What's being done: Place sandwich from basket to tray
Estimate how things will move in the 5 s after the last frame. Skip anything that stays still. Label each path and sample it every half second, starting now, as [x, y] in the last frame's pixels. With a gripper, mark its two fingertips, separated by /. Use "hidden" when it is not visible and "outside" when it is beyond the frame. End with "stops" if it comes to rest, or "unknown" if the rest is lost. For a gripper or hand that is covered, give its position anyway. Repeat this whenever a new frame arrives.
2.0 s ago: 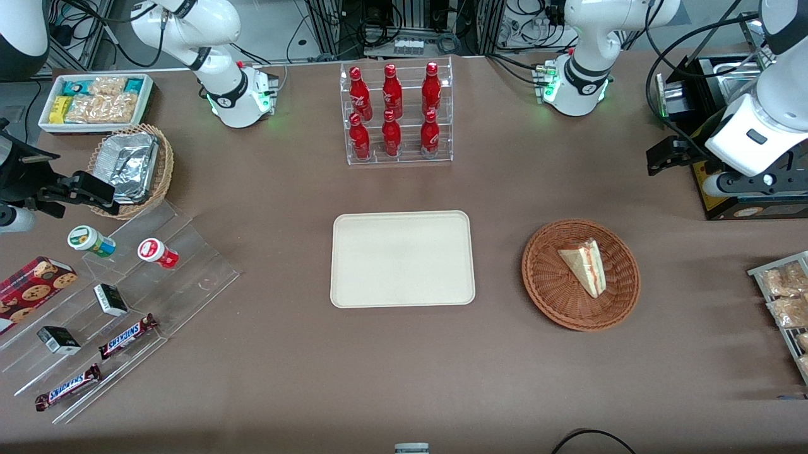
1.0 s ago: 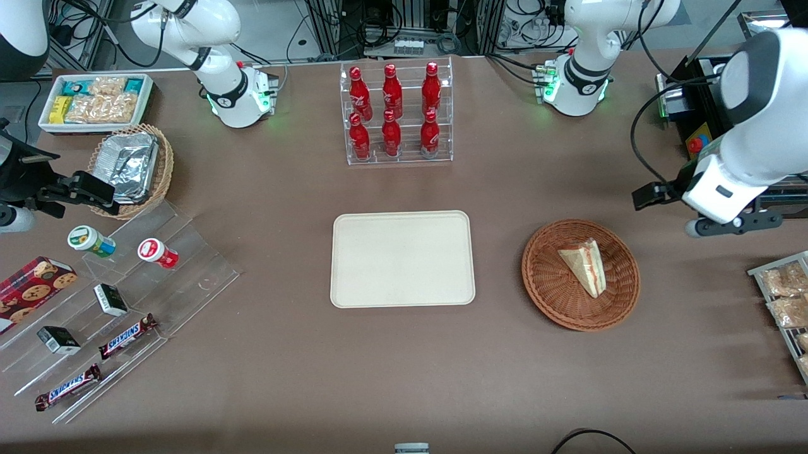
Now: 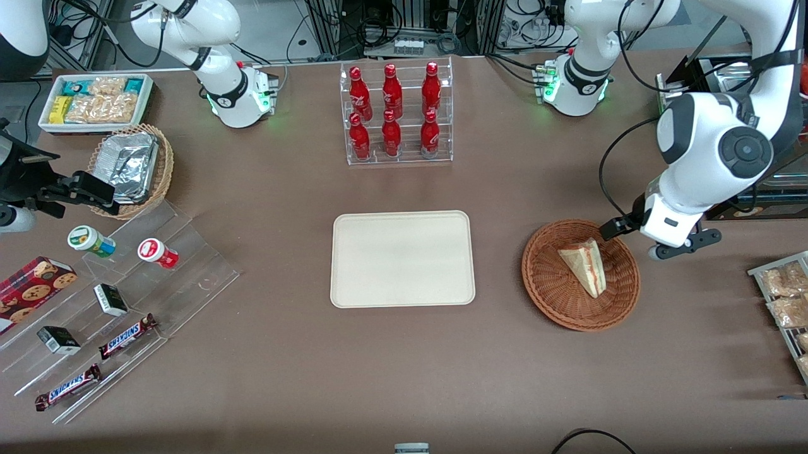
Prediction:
wrapped triangular sandwich: [585, 266] [585, 266] [585, 266] [585, 266] [585, 266] [585, 268] [588, 269] [585, 264] [576, 255] [561, 247] [514, 242]
gripper: [606, 237]/[642, 225] [590, 249]/[624, 236] [583, 256]/[615, 242] [578, 262]/[608, 247] [570, 265]/[596, 250] [576, 261]/[586, 255] [583, 260]/[588, 257] [596, 258]/[601, 255] [601, 241]/[607, 238] [566, 231]/[573, 231] [516, 220]/[524, 221]

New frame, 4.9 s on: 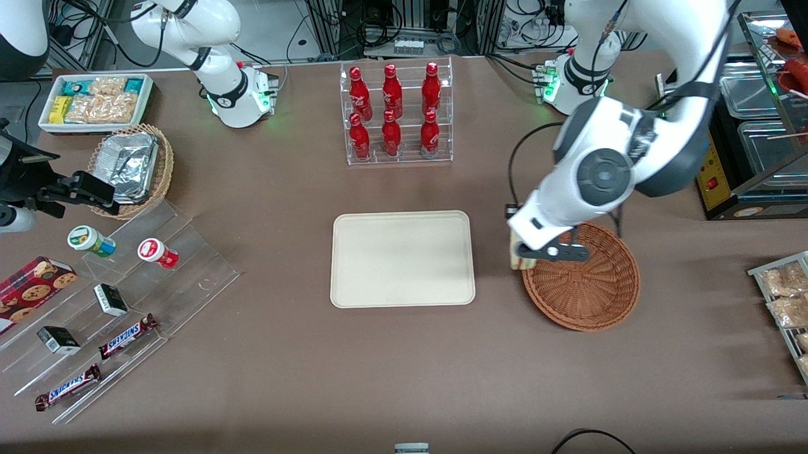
wrapped triangular sandwich: [521, 242] [469, 243] [441, 256] [434, 258] stops
gripper: [524, 221]/[531, 221] [471, 219]/[478, 220] [447, 238]/[453, 238] [437, 247]/[444, 247] [429, 245]/[435, 246] [432, 249]/[438, 249] [425, 247]/[444, 249] [417, 247]/[450, 250] [418, 250]/[453, 251] [434, 254]/[472, 253] [473, 257]/[514, 256]

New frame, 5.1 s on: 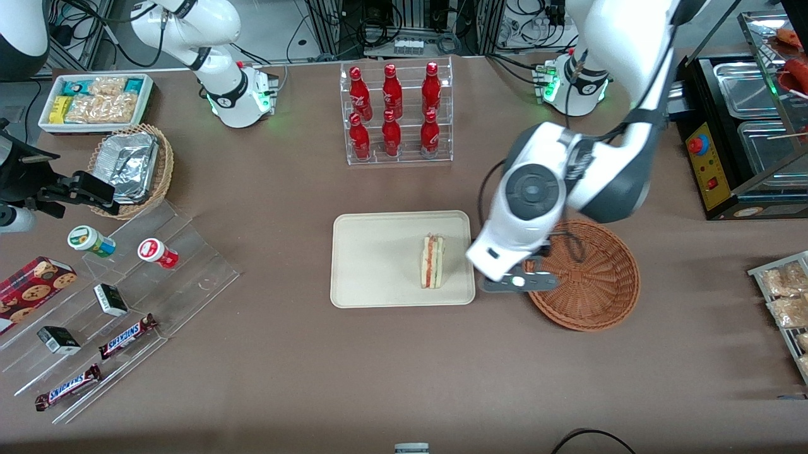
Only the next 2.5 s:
gripper: [484, 259]/[527, 257] [544, 264]/[590, 260] [596, 258]/[644, 254] [605, 258]/[654, 253] [636, 256]/[684, 251] [658, 236]/[706, 231]

